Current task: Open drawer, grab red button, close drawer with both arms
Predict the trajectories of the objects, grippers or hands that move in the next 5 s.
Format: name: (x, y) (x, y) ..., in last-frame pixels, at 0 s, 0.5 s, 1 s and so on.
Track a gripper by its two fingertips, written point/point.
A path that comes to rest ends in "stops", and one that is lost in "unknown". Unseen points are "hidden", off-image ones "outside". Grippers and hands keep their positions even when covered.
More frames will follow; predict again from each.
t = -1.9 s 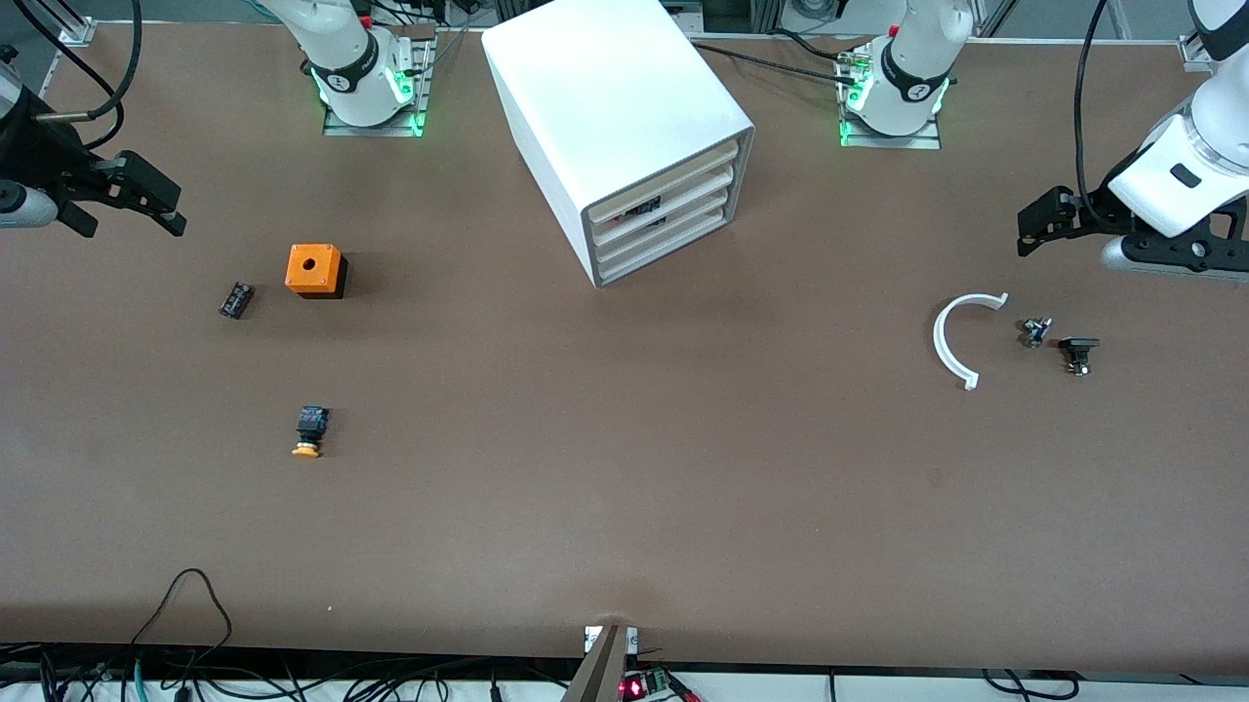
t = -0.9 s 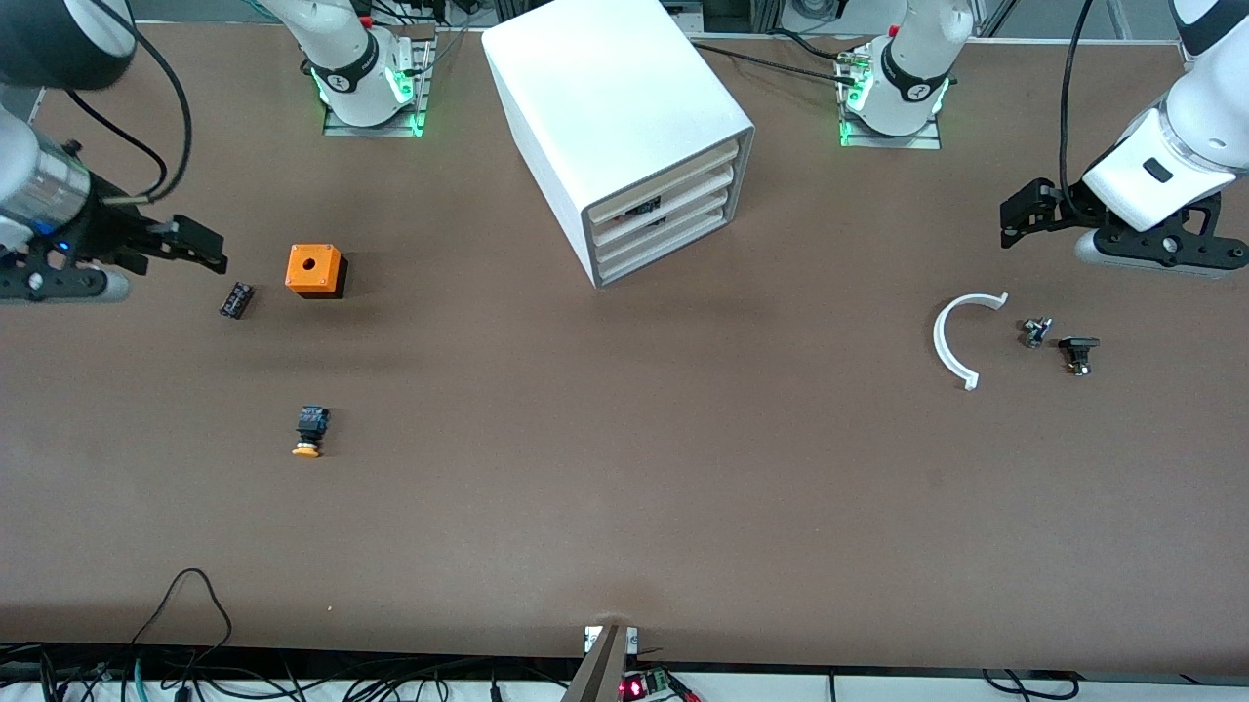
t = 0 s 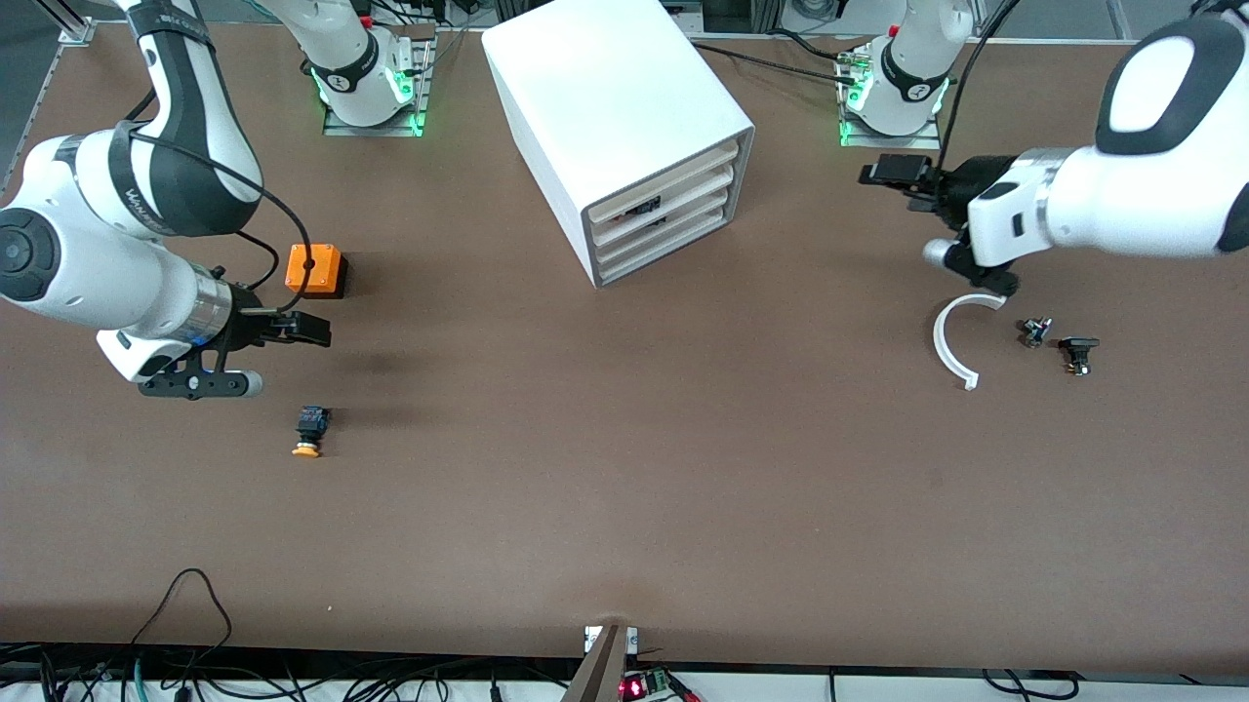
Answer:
white drawer: (636, 140) (636, 140) (636, 140) (636, 140) (636, 140) (636, 141) (640, 147) (643, 154) (649, 166) (681, 229) (691, 250)
red button with black body: (638, 209) (638, 209) (638, 209) (638, 209) (638, 209) (638, 209) (642, 215) (645, 221) (652, 232) (687, 291) (693, 312)
robot's left gripper: (860, 175)/(905, 201) (790, 205)/(802, 237) (746, 196)/(750, 230) (722, 189)/(726, 218) (703, 187)/(705, 207) (700, 188)/(702, 200) (697, 189)/(697, 195) (697, 190)/(698, 196) (715, 221)/(716, 227) (749, 278)/(750, 284) (762, 298)/(763, 306)
robot's right gripper: (264, 340)/(325, 341) (294, 338)/(353, 345) (348, 334)/(406, 348) (389, 336)/(447, 356) (429, 342)/(484, 369) (463, 344)/(516, 376) (507, 331)/(556, 367) (548, 322)/(592, 363) (581, 311)/(623, 353) (631, 281)/(670, 324) (659, 274)/(696, 316)

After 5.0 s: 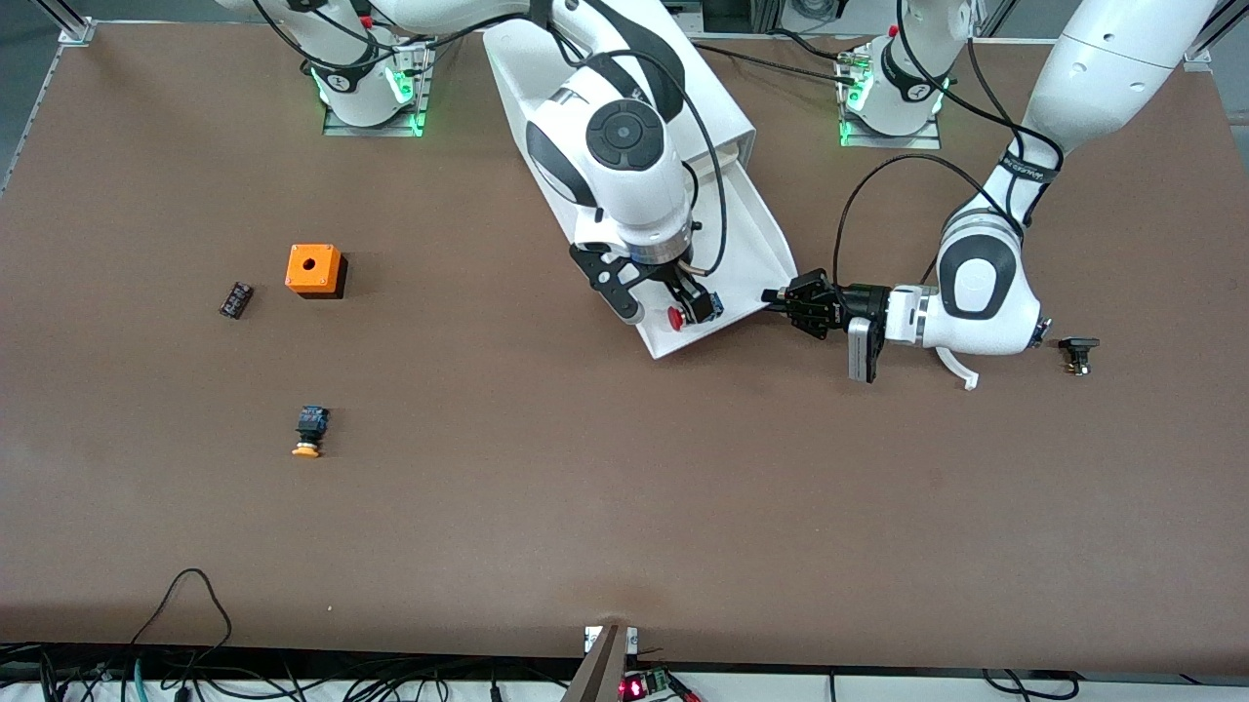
white drawer: (691, 250) (692, 251) (693, 252) (693, 252) (693, 252) (693, 252) (693, 252) (693, 252) (693, 252) (689, 245) (677, 222)
red button with black body: (693, 312) (694, 312) (695, 312) (695, 312) (690, 306) (644, 313) (527, 369) (422, 418) (383, 440) (369, 445) (363, 445)
robot's left gripper: (761, 298)/(763, 305) (788, 285)/(792, 316) (828, 280)/(843, 305) (822, 274)/(863, 287) (848, 291)/(911, 297) (887, 317)/(955, 320) (830, 362)/(891, 350) (775, 386)/(828, 365) (741, 374)/(791, 347) (721, 353)/(768, 326) (692, 314)/(741, 293)
robot's right gripper: (657, 272)/(694, 314) (681, 286)/(716, 327) (692, 280)/(725, 319) (702, 296)/(716, 313) (696, 291)/(711, 309) (651, 294)/(671, 310) (524, 354)/(550, 362) (408, 394)/(433, 394) (375, 424)/(398, 421) (359, 427)/(379, 426) (353, 430)/(374, 428)

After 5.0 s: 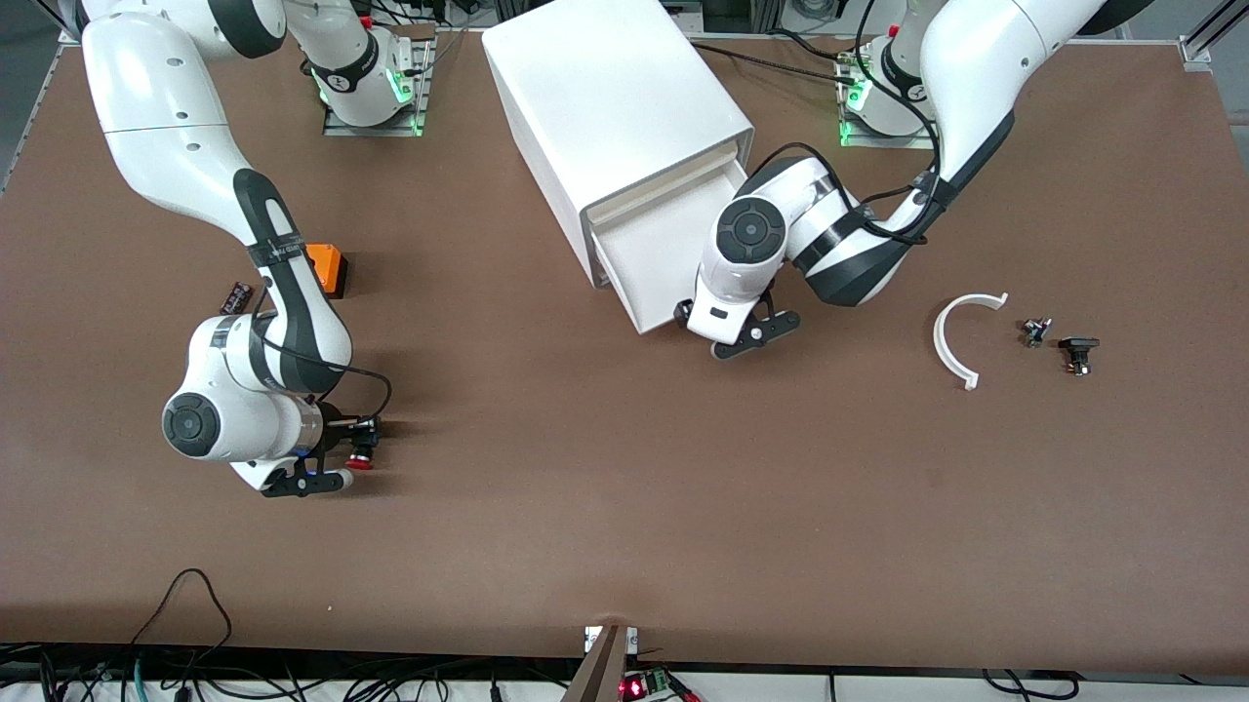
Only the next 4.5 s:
white drawer: (679, 226) (657, 185) (641, 151) (636, 140) stops
robot's left gripper: (693, 317)/(743, 295) (669, 278)/(719, 259) (650, 243)/(699, 224) (645, 232)/(694, 213) (651, 232)/(700, 212) (728, 271)/(787, 261) (823, 304)/(888, 307) (920, 306)/(992, 317) (995, 283)/(1074, 295) (993, 262)/(1072, 270)
robot's right gripper: (354, 430)/(375, 428) (340, 433)/(380, 429) (286, 443)/(342, 438) (227, 398)/(291, 396) (161, 316)/(234, 321) (121, 254)/(200, 261) stops

